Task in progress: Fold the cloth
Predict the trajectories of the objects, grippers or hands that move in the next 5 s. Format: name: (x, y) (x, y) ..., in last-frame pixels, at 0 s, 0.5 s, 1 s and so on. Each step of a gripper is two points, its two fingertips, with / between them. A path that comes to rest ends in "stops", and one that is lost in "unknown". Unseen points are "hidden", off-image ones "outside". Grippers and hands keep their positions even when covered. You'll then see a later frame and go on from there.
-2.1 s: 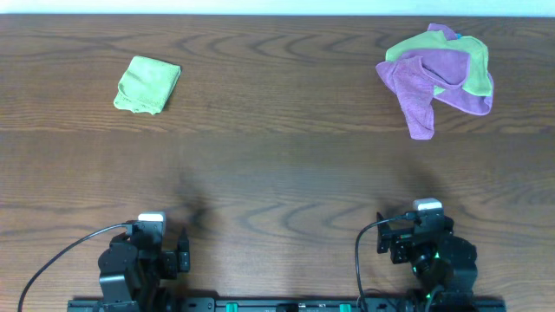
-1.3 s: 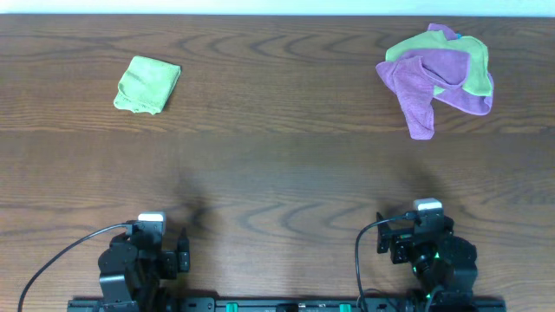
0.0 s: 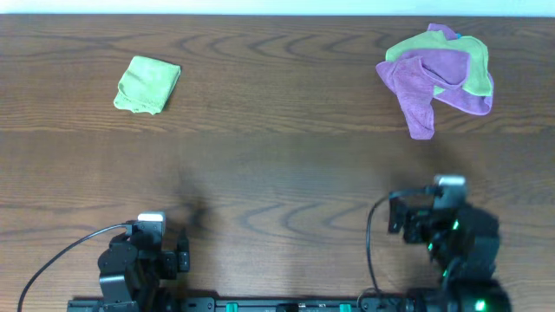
purple cloth: (421, 81) (421, 81) (421, 81) (421, 81) (421, 81) (388, 99) (332, 128) (276, 157) (244, 178) (264, 150) (290, 133)
robot's right gripper: (391, 194)/(437, 194) (406, 111)/(453, 116) (406, 64)/(449, 69) (401, 67)/(442, 68) (410, 77)/(430, 77) (420, 74)/(420, 74) (379, 82)/(379, 82) (270, 121)/(270, 121) (226, 149)/(226, 149) (308, 73)/(337, 58) (333, 91)/(373, 79)

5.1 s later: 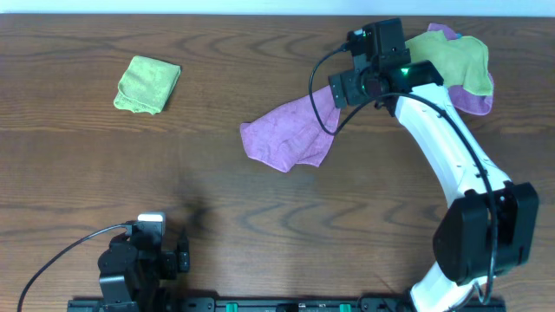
purple cloth: (295, 130) (295, 130) (295, 130) (295, 130) (295, 129) (295, 128) (280, 117) (254, 99) (246, 96) stops
robot's left gripper: (140, 229)/(184, 231) (143, 225)/(186, 228) (145, 217)/(189, 222) stops
robot's right gripper: (335, 86)/(375, 73) (315, 114)/(350, 103) (290, 139)/(320, 132) (273, 161)/(303, 154) (281, 164)/(291, 160) (283, 154)/(283, 154) (243, 104)/(243, 104) (211, 71)/(239, 50) (241, 116)/(275, 107) (260, 118)/(295, 117) (265, 130)/(297, 133)

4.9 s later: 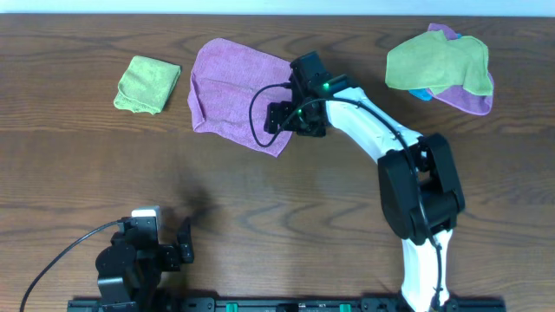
purple cloth: (246, 96) (245, 97) (243, 98) (268, 113) (278, 117) (278, 117) (278, 117) (278, 117) (278, 118) (278, 120) (277, 128)
robot's left gripper: (145, 220)/(188, 220) (145, 220)/(188, 220) (150, 221)/(192, 219) (180, 219)/(212, 217) (188, 211)/(214, 201) (211, 188)/(240, 173) (219, 172)/(244, 153) (222, 166)/(245, 145) (230, 156)/(248, 138) (247, 158)/(248, 158) (241, 172)/(242, 172)
robot's right gripper: (265, 128)/(298, 132) (265, 136)/(289, 140) (276, 146)/(276, 146) (321, 152)/(321, 152) (327, 149)/(327, 149) (327, 149)/(327, 149) (326, 149)/(326, 149) (325, 148)/(325, 148) (325, 148)/(325, 148) (325, 148)/(325, 148) (333, 150)/(333, 150)

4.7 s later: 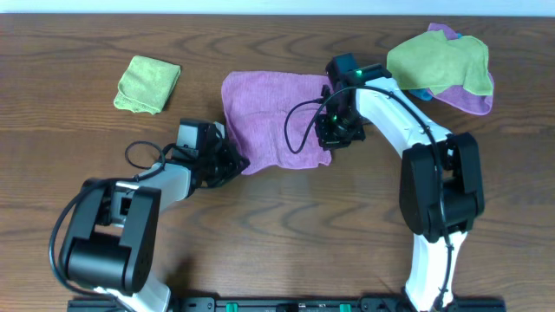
purple cloth: (278, 120) (277, 132) (267, 117) (263, 110) (263, 106) (262, 106) (261, 107) (265, 111) (260, 131) (254, 148) (251, 154)
robot's left gripper: (248, 164)/(249, 164) (240, 171)/(240, 171) (231, 144)/(231, 144) (221, 125)/(222, 125) (220, 102)/(221, 102) (216, 107)/(217, 107) (217, 112)/(217, 112) (221, 114)/(221, 114) (217, 139)/(218, 139) (189, 160)/(224, 146) (162, 183)/(198, 164)
robot's right gripper: (325, 148)/(325, 148) (333, 151)/(333, 151) (322, 111)/(322, 111) (313, 88)/(313, 88) (314, 81)/(314, 81) (308, 84)/(308, 84) (306, 86)/(306, 86) (317, 103)/(317, 103) (331, 134)/(332, 134) (340, 149)/(375, 145) (324, 162)/(352, 163)

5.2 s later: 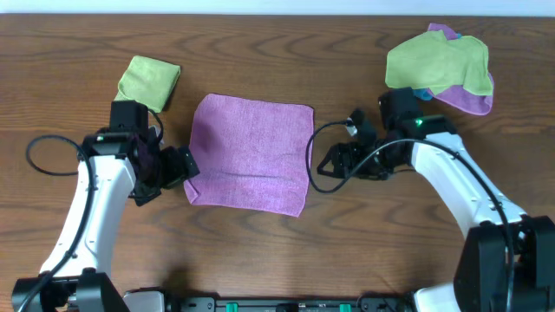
purple cloth: (251, 154) (251, 154) (251, 154) (251, 154) (253, 157) (254, 157) (255, 157) (255, 157) (262, 159) (268, 158) (268, 143)
robot's left gripper: (163, 191)/(198, 171) (176, 205)/(207, 184) (183, 195)/(203, 179) (195, 186)/(195, 186) (202, 191)/(203, 191) (207, 191)/(208, 190) (210, 190)/(211, 190) (211, 190)/(212, 190) (217, 199)/(217, 198) (215, 178)/(215, 177) (207, 143)/(207, 142)
robot's right gripper: (318, 171)/(343, 174) (314, 173)/(337, 177) (313, 173)/(335, 178) (314, 178)/(336, 183) (309, 200)/(328, 207) (295, 208)/(315, 213) (295, 199)/(313, 203) (298, 205)/(298, 205) (315, 204)/(315, 204) (319, 190)/(319, 190) (319, 164)/(319, 164)

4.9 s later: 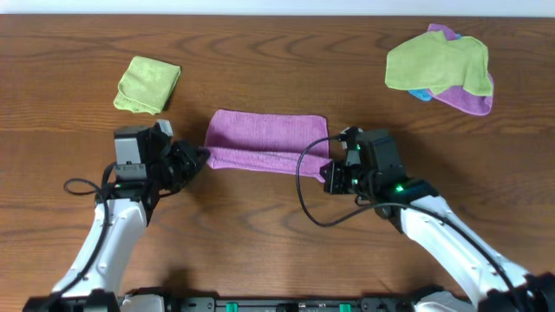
purple cloth: (268, 144) (266, 139) (266, 136) (265, 133) (265, 133) (265, 133) (265, 133) (265, 133) (265, 133) (265, 133) (266, 126)
robot's left gripper: (206, 149)/(207, 149) (210, 126)/(211, 126) (212, 112)/(212, 111) (215, 119)/(216, 119) (203, 123)/(222, 105) (200, 101)/(218, 86) (233, 111)/(233, 111) (226, 123)/(227, 123) stops
robot's right gripper: (321, 169)/(321, 169) (320, 147)/(320, 147) (318, 124)/(318, 124) (320, 126)/(320, 126) (313, 126)/(335, 124) (324, 118)/(350, 118) (326, 118)/(354, 125) (319, 121)/(344, 129) (314, 125)/(336, 135) (304, 126)/(321, 133) (305, 119)/(305, 119)

